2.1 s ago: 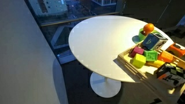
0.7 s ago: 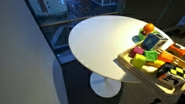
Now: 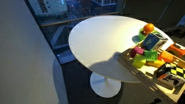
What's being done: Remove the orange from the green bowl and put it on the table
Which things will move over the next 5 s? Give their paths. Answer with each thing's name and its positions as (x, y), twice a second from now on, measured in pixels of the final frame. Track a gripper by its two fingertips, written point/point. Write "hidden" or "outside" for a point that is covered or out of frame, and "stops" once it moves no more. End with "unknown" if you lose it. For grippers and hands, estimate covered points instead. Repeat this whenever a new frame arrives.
black robot gripper: outside outside (170, 7)/(181, 6) (168, 7)/(179, 6) (166, 7)/(177, 6) (159, 5)/(170, 5) (151, 6)/(162, 6) (145, 13)/(157, 12) (145, 14)/(157, 15) (145, 19)/(157, 20) (145, 26)/(156, 23)

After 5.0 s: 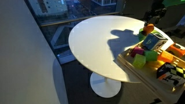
orange fruit: (148, 29) (148, 29) (149, 28) (152, 23) (157, 23) (162, 23) (166, 24) (166, 24) (167, 30) (169, 36) (166, 40)
black robot gripper: (145, 26)/(156, 23) (146, 27)/(155, 25) (146, 27)/(154, 25) (148, 22)/(156, 21) (154, 22)/(162, 21) (159, 22)/(167, 21) (164, 23)/(171, 22) (163, 23)/(171, 22) (165, 29)/(172, 27) (166, 35)/(173, 33) (164, 38)/(171, 37)

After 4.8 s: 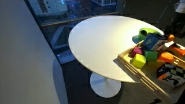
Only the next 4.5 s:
orange fruit: (168, 38) (164, 41) (165, 41) stops
black robot gripper: (165, 38)/(172, 36) (162, 39)/(169, 39) (161, 39)/(169, 38) (161, 37)/(171, 37) (167, 34)/(177, 35) (174, 31)/(183, 34) (178, 25)/(184, 29) outside outside outside

